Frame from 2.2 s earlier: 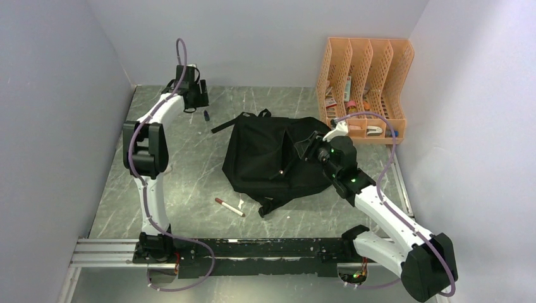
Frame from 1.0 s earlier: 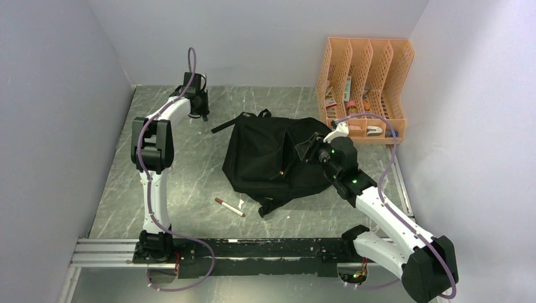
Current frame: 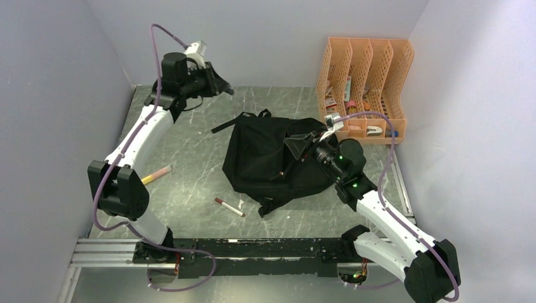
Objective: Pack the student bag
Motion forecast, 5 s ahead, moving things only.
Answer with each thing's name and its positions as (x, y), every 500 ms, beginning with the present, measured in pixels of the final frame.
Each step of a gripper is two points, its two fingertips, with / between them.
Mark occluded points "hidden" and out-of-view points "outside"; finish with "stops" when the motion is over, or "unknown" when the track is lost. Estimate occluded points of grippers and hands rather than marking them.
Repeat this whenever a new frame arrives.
small dark blue pen-like item: (229, 90) (268, 122) (280, 135) (283, 141) (288, 143) (298, 134) (319, 132) (323, 134) (322, 134) (306, 140) (294, 147)
robot's left gripper: (227, 86)/(230, 86) (276, 122)/(278, 124) (279, 128)/(280, 130) (282, 135)/(283, 137) (283, 134)/(285, 140) (276, 118)/(289, 131) (276, 133)/(294, 146) (275, 141)/(292, 155) (277, 145)/(284, 151) (280, 147)/(280, 147) (280, 147)/(280, 147)
robot's right gripper: (284, 139)/(290, 136) (276, 145)/(285, 136) (279, 144)/(289, 135) (279, 144)/(285, 138) (279, 144)/(283, 141) (292, 139)/(296, 137) (316, 140)/(321, 141) (318, 141)/(323, 143) (321, 140)/(325, 142) (301, 147)/(305, 149) (292, 153)/(295, 154)

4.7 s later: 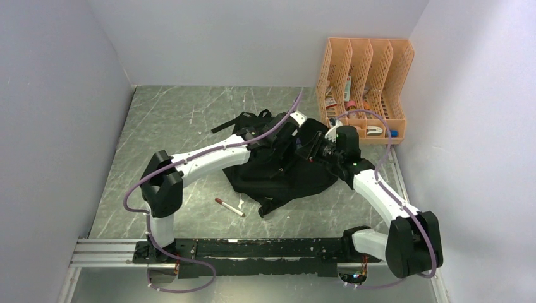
robot's left gripper: (280, 147)/(280, 147) (280, 147)/(281, 147) (281, 147)/(281, 147) (280, 147)/(281, 147) (282, 146)/(287, 150) (245, 119)/(254, 121) (215, 106)/(227, 106) (207, 105)/(220, 104) stops
robot's right gripper: (297, 152)/(300, 153) (289, 152)/(292, 154) (276, 155)/(280, 156) (279, 151)/(285, 153) (301, 137)/(309, 139) (297, 138)/(306, 139) (241, 175)/(247, 169) (225, 213)/(230, 203) (227, 211)/(233, 202) (230, 209)/(232, 206) (229, 210)/(230, 208)

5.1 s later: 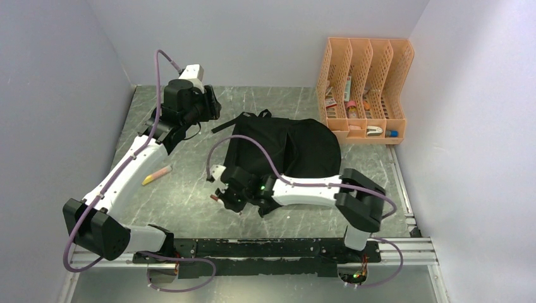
white marker with red cap: (226, 204) (254, 160) (294, 149) (319, 142) (319, 142) (315, 143) (305, 146) (294, 150) (290, 153) (287, 153) (284, 154)
robot's left gripper: (206, 106)/(219, 106) (206, 106)/(221, 106) (238, 118)/(255, 122) (275, 137)/(291, 146) (279, 140)/(293, 150) (278, 141)/(286, 147) (282, 145)/(283, 145) stops
robot's right gripper: (226, 206)/(228, 203) (254, 162)/(257, 161) (308, 138)/(310, 139) (319, 142)/(321, 143) (319, 144)/(321, 145) (317, 146)/(319, 147) (304, 147)/(306, 148) (292, 152)/(293, 152) (288, 154)/(290, 155) (285, 154)/(287, 155) (281, 149)/(283, 150)

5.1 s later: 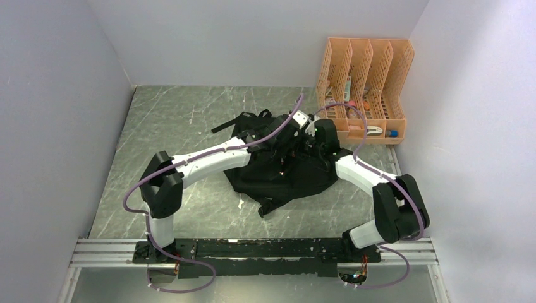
robot's left gripper: (283, 145)/(283, 145) (283, 145)/(283, 145) (283, 145)/(284, 145) (278, 133)/(284, 137) (234, 120)/(240, 120) (201, 124)/(207, 122) (177, 141)/(194, 130) (164, 162)/(176, 142) (152, 176)/(155, 155) (151, 183)/(151, 163) (152, 181)/(151, 164)
robot's right gripper: (280, 149)/(282, 150) (278, 148)/(282, 150) (290, 143)/(294, 145) (296, 145)/(301, 147) (296, 146)/(302, 148) (296, 148)/(301, 150) (294, 150)/(299, 152) stops

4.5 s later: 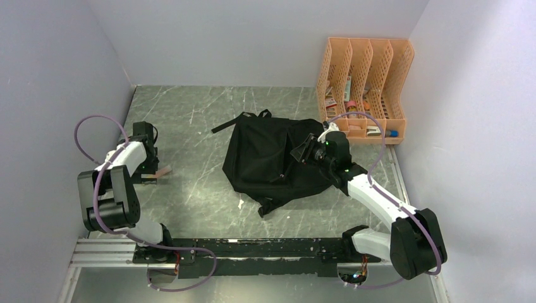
yellow and pink highlighter: (157, 175) (157, 175) (157, 175) (156, 173) (159, 168) (163, 162) (167, 157) (185, 133) (240, 113) (269, 128) (279, 132)
robot's left gripper: (151, 183)/(151, 163) (151, 181)/(151, 164) (151, 183)/(150, 166) (155, 177)/(154, 160) (157, 174)/(157, 163) (159, 170)/(159, 167) (171, 161)/(172, 158) (187, 139)/(189, 137) (240, 117)/(242, 117) (270, 133)/(271, 135) (281, 141)/(281, 142)
robot's right gripper: (292, 151)/(297, 153) (291, 152)/(297, 153) (291, 153)/(297, 154) (292, 154)/(298, 155) (293, 153)/(299, 155) (293, 153)/(299, 154) (293, 153)/(299, 154) (293, 153)/(299, 154) (289, 138)/(295, 139) (286, 129)/(292, 131) (284, 129)/(291, 131)

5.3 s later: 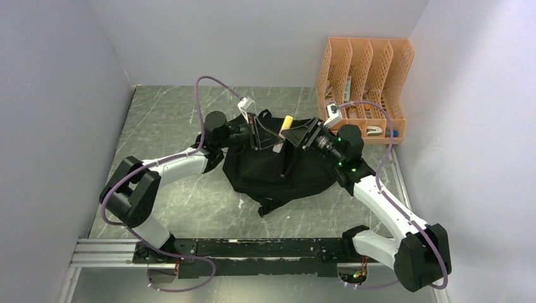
yellow and pink highlighter: (283, 134) (286, 135) (292, 135) (310, 136) (319, 138) (320, 140) (310, 141) (302, 144) (294, 147) (289, 151) hidden
robot's left gripper: (282, 140)/(283, 141) (286, 141)/(286, 142) (285, 139)/(288, 142) (279, 131)/(291, 138) (278, 142)/(293, 152) (276, 146)/(286, 153) (281, 149)/(281, 149) stops
robot's right gripper: (282, 131)/(288, 133) (283, 131)/(285, 133) (288, 131)/(290, 132) (309, 132)/(312, 134) (319, 134)/(322, 136) (319, 137)/(322, 139) (309, 137)/(312, 139) (296, 138)/(299, 139) (289, 142)/(292, 144) (284, 150)/(287, 151) (278, 158)/(281, 160)

